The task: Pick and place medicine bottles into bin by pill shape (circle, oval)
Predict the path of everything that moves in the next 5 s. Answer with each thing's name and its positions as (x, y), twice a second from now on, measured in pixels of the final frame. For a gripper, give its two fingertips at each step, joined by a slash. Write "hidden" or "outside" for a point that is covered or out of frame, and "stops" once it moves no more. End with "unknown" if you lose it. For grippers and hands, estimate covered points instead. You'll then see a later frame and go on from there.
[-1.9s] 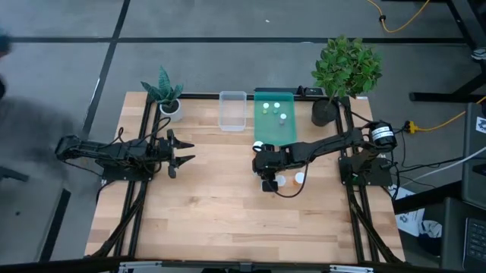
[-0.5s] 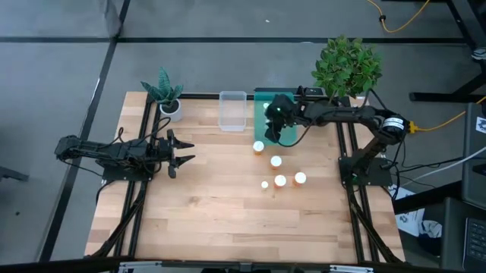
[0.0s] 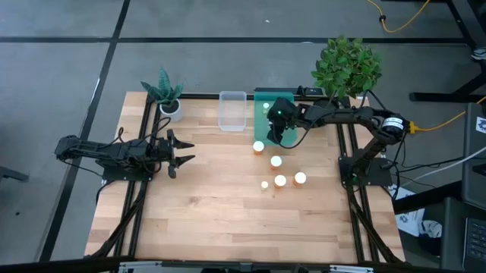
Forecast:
robot's right gripper: (270, 125)/(273, 120) (269, 126)/(273, 119) (265, 131)/(269, 123) (267, 152)/(270, 143) (269, 124)/(277, 119) (268, 130)/(277, 129) stops

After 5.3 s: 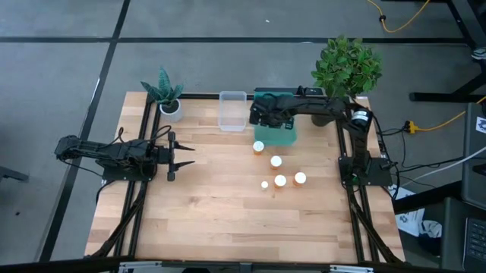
small teal bottle with white cap: hidden (247, 117) (226, 163) (223, 176) (221, 189) (220, 197) (229, 202) (233, 205) (232, 205) (229, 203) (227, 202)
robot's right gripper: (266, 124)/(270, 125) (248, 125)/(252, 124) (226, 169)/(229, 166) (219, 197)/(222, 193) (219, 203)/(222, 199) (222, 200)/(225, 196) (230, 205)/(234, 201) (236, 209)/(239, 206) (232, 213)/(237, 209) (229, 215)/(234, 211) (225, 194)/(230, 191)

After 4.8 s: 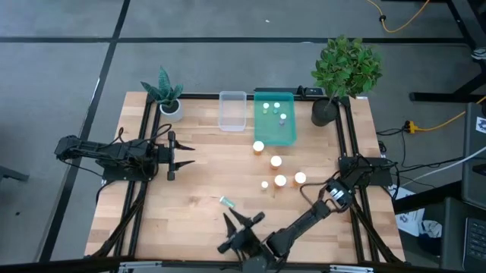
robot's right gripper: (224, 211)/(229, 207) (221, 171)/(226, 167) (212, 151)/(216, 146) (199, 139)/(202, 133) (232, 134)/(236, 129) (243, 149)/(246, 144) (237, 157)/(241, 152) (231, 165)/(234, 160) (227, 185)/(230, 175) (222, 190)/(228, 176) (219, 200)/(224, 187)

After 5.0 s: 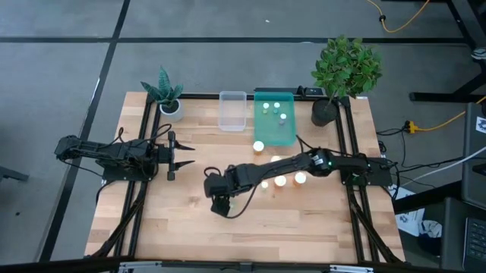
small teal bottle with white cap: (227, 202) (227, 202) hidden hidden hidden hidden (248, 209) (251, 210) (257, 202) (256, 201) (255, 199)
robot's right gripper: (219, 200)/(224, 187) (220, 205)/(225, 192) (223, 202)/(228, 191) (225, 199)/(228, 193) (219, 184)/(222, 179) (226, 190)/(232, 185) (244, 206)/(248, 202) (247, 208)/(252, 204) (253, 201)/(257, 197) (252, 198)/(257, 194) (251, 197)/(256, 193)

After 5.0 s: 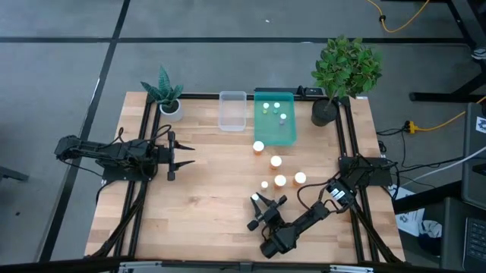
robot's right gripper: (251, 197)/(256, 193) (251, 198)/(256, 194) (251, 198)/(256, 194) (251, 199)/(257, 194) (250, 199)/(257, 194) (247, 201)/(258, 192) (251, 199)/(262, 190) (246, 206)/(255, 198) (249, 209)/(259, 202) (250, 207)/(261, 201) (248, 204)/(259, 199)

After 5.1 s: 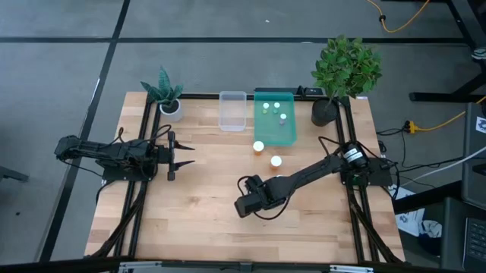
robot's right gripper: (248, 204)/(258, 199) (251, 203)/(258, 200) (251, 204)/(256, 201) (247, 181)/(252, 177) (255, 141)/(260, 137) (264, 109)/(270, 105) (267, 112)/(272, 108) (293, 139)/(299, 136) (277, 130)/(283, 129) (265, 127)/(270, 125) (266, 128)/(271, 126)

